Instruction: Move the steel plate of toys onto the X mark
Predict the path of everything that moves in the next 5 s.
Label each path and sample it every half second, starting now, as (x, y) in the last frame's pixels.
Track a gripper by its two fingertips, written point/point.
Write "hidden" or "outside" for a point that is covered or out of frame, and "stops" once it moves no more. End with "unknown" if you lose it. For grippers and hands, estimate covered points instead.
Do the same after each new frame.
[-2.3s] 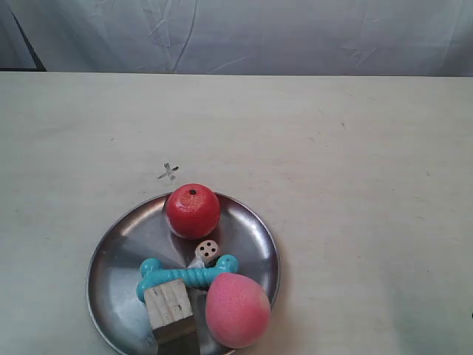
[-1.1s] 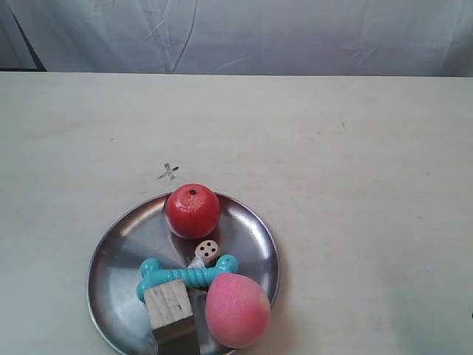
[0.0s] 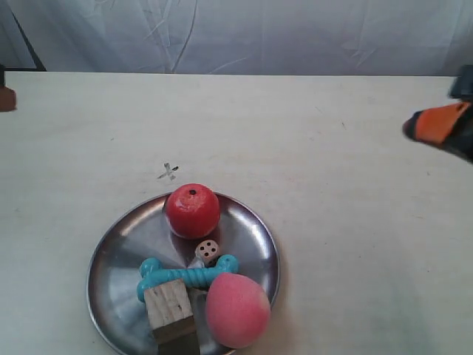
pink peach: (237, 310) (237, 310) (237, 310) (237, 310) (237, 310) (236, 310) (232, 312) (220, 316) (213, 317) stops
wooden block: (170, 311) (170, 311) (170, 311) (170, 311) (170, 311) (170, 311) (170, 311) (165, 316) (158, 319) stops
robot's left gripper: (5, 98)/(5, 98) (63, 198)/(66, 198) (89, 223)/(110, 218) (104, 224)/(124, 224) (110, 232)/(129, 235) (115, 240)/(134, 241) (116, 240)/(135, 240) (117, 240)/(137, 240) (121, 243)/(140, 243) (130, 247)/(139, 249) (129, 250)/(138, 251)
robot's right gripper: (416, 125)/(416, 125) (324, 243)/(353, 260) (309, 269)/(339, 296) (306, 265)/(336, 293) (267, 276)/(301, 300) (263, 290)/(299, 316) (279, 302)/(316, 330) (253, 295)/(290, 320) (237, 289)/(274, 313) (261, 306)/(265, 309) (260, 306)/(264, 309)

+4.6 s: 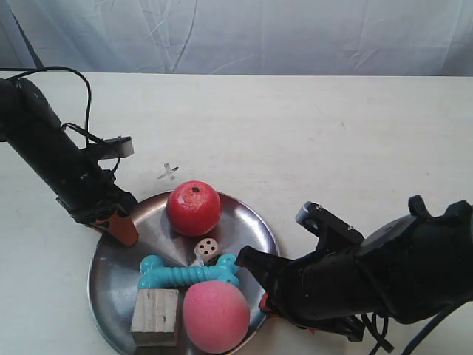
round steel plate: (184, 275) (184, 277) (182, 278) (175, 276) (168, 276) (166, 279) (166, 281) (167, 282) (168, 282) (167, 282) (170, 279)
red apple: (194, 209) (193, 210) (189, 211) (176, 209) (165, 210) (164, 214) (167, 215) (169, 216) (173, 215) (182, 217) (190, 214)
pink peach: (216, 317) (216, 318) (216, 318) (211, 315) (207, 314) (206, 317) (206, 318) (206, 319) (202, 322) (187, 323) (179, 320)
wooden block: (155, 317) (155, 320) (155, 323) (153, 325) (150, 327) (149, 329) (149, 330) (149, 329) (144, 330) (132, 325) (128, 315)
turquoise toy bone: (188, 275) (188, 277) (187, 279) (181, 278) (175, 279) (174, 281) (174, 282) (175, 282) (174, 283) (171, 285) (170, 281)
small wooden die: (207, 250) (206, 252) (204, 252) (196, 249) (188, 250) (188, 253) (189, 255) (190, 256) (191, 257) stops
robot's left gripper: (130, 248)/(139, 249) (127, 251)/(137, 252) (126, 255)/(135, 256) (114, 260)/(124, 262) (92, 270)/(103, 273) (93, 268)/(104, 272) (94, 266)/(105, 270) (98, 264)/(108, 267) (101, 260)/(111, 264) (111, 250)/(121, 253) (120, 238)/(130, 240)
robot's right gripper: (260, 307)/(265, 310) (260, 306)/(264, 309) (260, 304)/(264, 306) (256, 295)/(260, 296) (249, 284)/(252, 285) (249, 294)/(252, 295) (248, 295)/(251, 296) (249, 302)/(253, 304) (227, 300)/(255, 312) (215, 330)/(247, 342) (230, 327)/(243, 332)

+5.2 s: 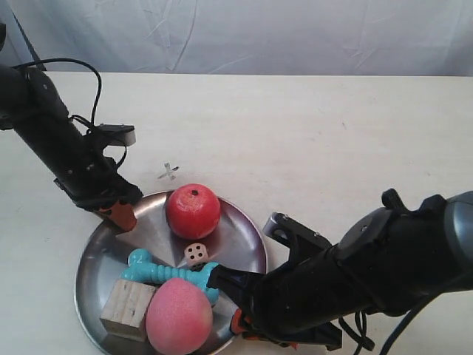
round steel plate: (171, 277) (168, 278) (164, 274) (158, 260) (166, 212) (173, 180) (165, 181) (167, 180) (169, 179) (171, 178) (171, 183)
red apple: (193, 212) (191, 213) (187, 206) (180, 192) (178, 149) (154, 146) (148, 149) (154, 148) (160, 147) (165, 146) (161, 140)
pink peach: (179, 317) (175, 317) (170, 308) (163, 291) (180, 240) (191, 209) (191, 200) (192, 201) (194, 203) (196, 206) (196, 207)
wooden block: (128, 310) (124, 311) (118, 303) (112, 288) (129, 243) (149, 215) (150, 211) stops
turquoise toy bone: (171, 277) (168, 277) (164, 271) (157, 255) (169, 209) (174, 184) (169, 183) (173, 183) (177, 183) stops
small wooden die: (196, 255) (193, 257) (189, 249) (183, 234) (187, 187) (186, 166) (179, 166) (184, 166) (190, 167) (194, 167) (190, 170)
robot's left gripper: (127, 230)/(138, 233) (124, 230)/(135, 233) (118, 225)/(130, 229) (113, 211)/(125, 216) (113, 173)/(125, 179) (117, 153)/(127, 159) (105, 158)/(116, 164) (108, 158)/(125, 167) (108, 158)/(133, 169) (111, 152)/(137, 158) (102, 154)/(130, 159)
robot's right gripper: (231, 321)/(242, 327) (226, 326)/(237, 332) (222, 316)/(233, 322) (215, 297)/(226, 302) (229, 237)/(234, 240) (234, 199)/(236, 200) (227, 191)/(232, 193) (221, 192)/(238, 197) (221, 194)/(237, 199) (227, 196)/(244, 202) (222, 193)/(248, 203)

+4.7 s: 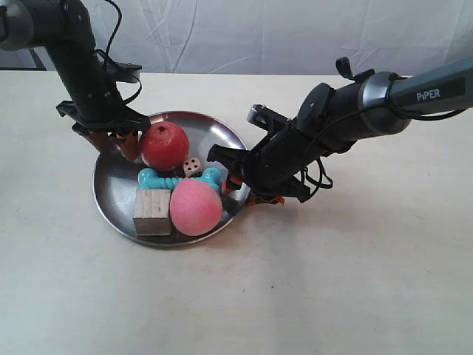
red apple: (163, 146) (160, 137) (171, 148) stops
robot's left gripper: (110, 152)/(136, 158) (95, 152)/(124, 158) outside (12, 51)/(12, 51) (12, 76)/(13, 76) (12, 76)/(12, 77) (12, 76)/(12, 77) (12, 76)/(12, 76) (12, 76)/(12, 76) outside outside
robot's right gripper: (223, 193)/(246, 202) (231, 194)/(257, 202) (327, 76)/(327, 76) (427, 121)/(428, 121) (428, 135)/(428, 135) outside outside outside outside stops

